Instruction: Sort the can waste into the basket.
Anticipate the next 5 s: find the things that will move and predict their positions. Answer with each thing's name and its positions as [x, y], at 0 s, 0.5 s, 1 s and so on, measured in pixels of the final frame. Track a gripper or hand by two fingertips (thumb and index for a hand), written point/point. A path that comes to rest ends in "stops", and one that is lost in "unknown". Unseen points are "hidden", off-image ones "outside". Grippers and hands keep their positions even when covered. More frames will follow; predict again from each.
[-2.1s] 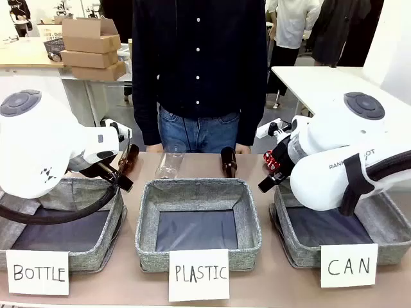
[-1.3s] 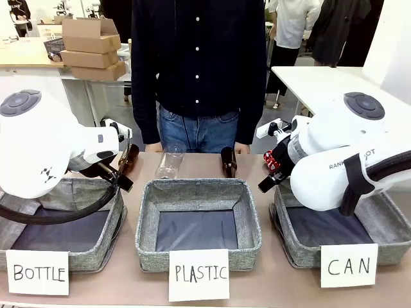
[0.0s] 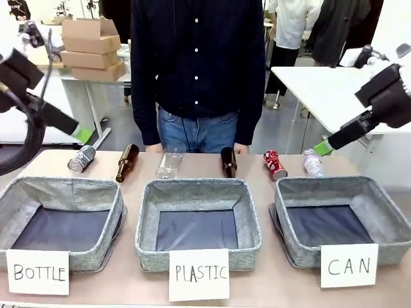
brown glass bottle: [128, 162] [128, 162] [128, 162] [133, 149] [151, 94] [172, 29] [152, 55] [103, 141] [55, 227] stops
hand on the left: [161, 155]/[155, 161] [161, 155]/[155, 161] [148, 130]/[141, 135] [147, 143]/[126, 143] [161, 97]/[143, 92] [179, 37]/[167, 27] [177, 37]/[170, 30] [163, 78]/[159, 78] [148, 119]/[148, 126] [148, 139]/[145, 145] [149, 154]/[144, 160]
hand on the right: [235, 153]/[241, 160] [235, 153]/[241, 160] [235, 153]/[241, 160] [236, 153]/[241, 160] [236, 153]/[241, 160] [235, 153]/[240, 160] [233, 153]/[239, 159] [232, 152]/[237, 157] [230, 151]/[235, 156] [226, 151]/[231, 156] [221, 151]/[227, 156]
robot's left gripper: [85, 138]/[62, 123] [37, 88]/[48, 104] [25, 66]/[43, 99] [1, 55]/[30, 90] [6, 58]/[32, 92] stops
robot's right gripper: [336, 139]/[317, 150] [359, 156]/[357, 134] [364, 144]/[364, 111] [369, 150]/[372, 114] [365, 149]/[362, 117] [310, 129]/[285, 126] [308, 133]/[283, 133] [290, 139]/[265, 143] [280, 153]/[257, 158] [281, 161]/[258, 165] [281, 167]/[261, 170]

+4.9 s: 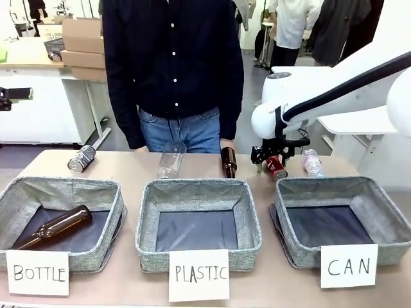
brown glass bottle: [55, 227] [55, 227] [55, 227] [55, 227] [55, 227] [55, 227] [55, 227] [55, 227] [54, 228] [53, 228] [47, 226]
brown glass bottle: [229, 163] [229, 163] [229, 163] [212, 121] [191, 65] hidden hidden hidden hidden [69, 221] [83, 228]
crushed red can: [275, 165] [274, 164] [274, 163] [282, 155] [305, 149] [360, 168] [356, 170] [353, 172] [334, 196] [315, 220] [311, 225]
hand on the left: [148, 154]/[143, 160] [154, 154]/[148, 160] [159, 154]/[154, 160] [161, 154]/[156, 161] [161, 154]/[156, 161] [165, 150]/[161, 158] [166, 10]/[157, 0] [163, 1]/[155, 0] [126, 104]/[107, 100] [89, 206]/[60, 200] [85, 223]/[59, 224]
hand on the right: [222, 151]/[227, 156] [218, 152]/[226, 157] [214, 153]/[225, 159] [198, 118]/[214, 114] [180, 59]/[199, 45] [186, 1]/[196, 0] [188, 3]/[196, 0] [200, 3]/[207, 0] [216, 71]/[222, 70] [232, 138]/[238, 139] [234, 152]/[240, 153]
robot's right gripper: [283, 165]/[260, 169] [272, 168]/[266, 169] [270, 168]/[264, 169] [265, 166]/[265, 166] [292, 147]/[291, 147] [338, 178]/[338, 178] [342, 177]/[330, 180] [344, 175]/[329, 179] [344, 174]/[329, 177] [332, 160]/[324, 148] [349, 113]/[371, 77]

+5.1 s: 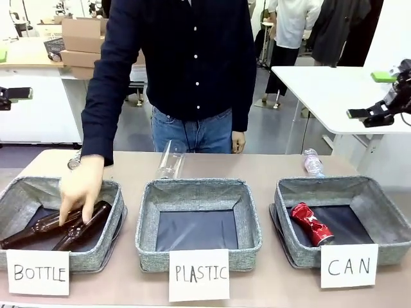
small water bottle with pink label and blue cap: [313, 164] [313, 164] [313, 164] [313, 164] [313, 164] [313, 164] [265, 107] hidden hidden [190, 197] [198, 234]
hand on the left: [86, 223]/[61, 225] [164, 139]/[158, 144] [152, 153]/[146, 160] [148, 153]/[143, 160] [157, 154]/[151, 160] [163, 153]/[157, 160] [162, 153]/[157, 160] [161, 154]/[156, 161] [160, 153]/[155, 160] [157, 151]/[152, 157] [154, 150]/[149, 156]
hand on the right: [234, 151]/[240, 153] [228, 153]/[234, 155] [222, 152]/[229, 154] [222, 153]/[228, 155] [238, 145]/[245, 148] [280, 154]/[293, 153] [252, 109]/[263, 100] [210, 42]/[218, 34] [197, 36]/[204, 38] [196, 182]/[199, 201] [204, 211]/[213, 233]
robot's left gripper: [5, 57]/[31, 92] [5, 57]/[31, 92] [5, 57]/[31, 92] [47, 96]/[49, 118] [65, 128]/[41, 128] [65, 127]/[39, 124] [84, 146]/[63, 141] [84, 153]/[64, 150] [89, 161]/[70, 158] [87, 162]/[76, 161] [86, 162]/[77, 161]
robot's right gripper: [348, 115]/[370, 80] [347, 122]/[364, 88] stops

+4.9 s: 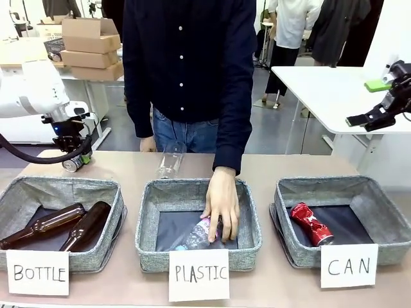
crushed red can: [311, 225] [311, 225] [311, 225] [311, 225] [311, 225] [311, 225] [311, 225] [311, 225] [311, 225] [311, 223] [321, 218]
black and silver can: [77, 158] [70, 140] [64, 123] [49, 131] [88, 126] [185, 138] [295, 170] [341, 173] [357, 180] [322, 232] [330, 238]
large clear plastic bottle: [171, 162] [171, 162] [171, 162] [171, 162] [171, 162] [176, 144] [183, 114] [198, 14] [203, 1] stops
hand on the left: [155, 150]/[150, 156] [151, 152]/[146, 158] [148, 153]/[142, 160] [146, 154]/[140, 161] [152, 153]/[145, 158] [168, 138]/[157, 140] [187, 114]/[171, 113] [211, 12]/[179, 0] [195, 1]/[181, 0] stops
hand on the right: [202, 217]/[211, 241] [212, 187]/[219, 202] [221, 158]/[227, 164] [223, 153]/[229, 156] [222, 153]/[228, 157] [226, 154]/[232, 158] [233, 154]/[239, 159] [235, 155]/[241, 159] outside outside outside
robot's left gripper: [87, 162]/[76, 161] [86, 159]/[77, 158] [82, 126]/[75, 125] [46, 153]/[50, 149] [71, 139]/[73, 135] [236, 111]/[241, 100] [348, 189]/[346, 179] [352, 185]/[349, 175] [368, 191]/[363, 179] [355, 201]/[350, 183] [350, 199]/[343, 175]
robot's right gripper: [348, 122]/[365, 89] [348, 122]/[365, 89] [349, 122]/[365, 88] [348, 122]/[365, 88] [352, 119]/[370, 85] outside outside stops

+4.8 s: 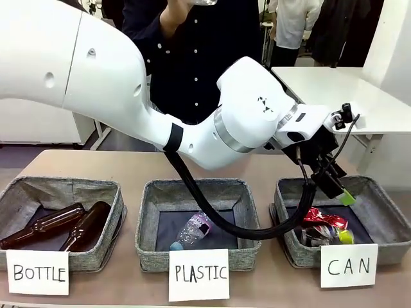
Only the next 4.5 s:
black and silver can: [327, 237] [336, 240] stops
small water bottle with pink label and blue cap: [196, 229] [196, 229] [196, 229] [196, 229] [196, 229] [217, 229] [225, 221] stops
large clear plastic bottle: [203, 1] [204, 1] hidden hidden [191, 193] [191, 220] [192, 226] stops
hand on the left: [194, 2]/[180, 0] [195, 2]/[182, 0] outside outside [184, 170]/[171, 186] [186, 195]/[163, 220] [164, 143]/[148, 158] [154, 137]/[144, 147] [150, 148]/[142, 155] [147, 154]/[141, 160]
hand on the right: outside [234, 153]/[240, 158] [234, 153]/[240, 158] [236, 153]/[241, 157] [237, 153]/[243, 156] [236, 152]/[242, 154] [232, 152]/[237, 154] [229, 152]/[235, 155] [227, 153]/[232, 156] [225, 153]/[231, 156]
robot's left gripper: [351, 201]/[345, 177] [331, 183]/[317, 167] [226, 132]/[210, 133] [100, 82]/[102, 109] [10, 46]/[41, 86] [18, 43]/[45, 82] stops
robot's right gripper: outside outside [391, 134]/outside [342, 123]/[361, 92] [319, 128]/[332, 95] [322, 129]/[335, 96] stops

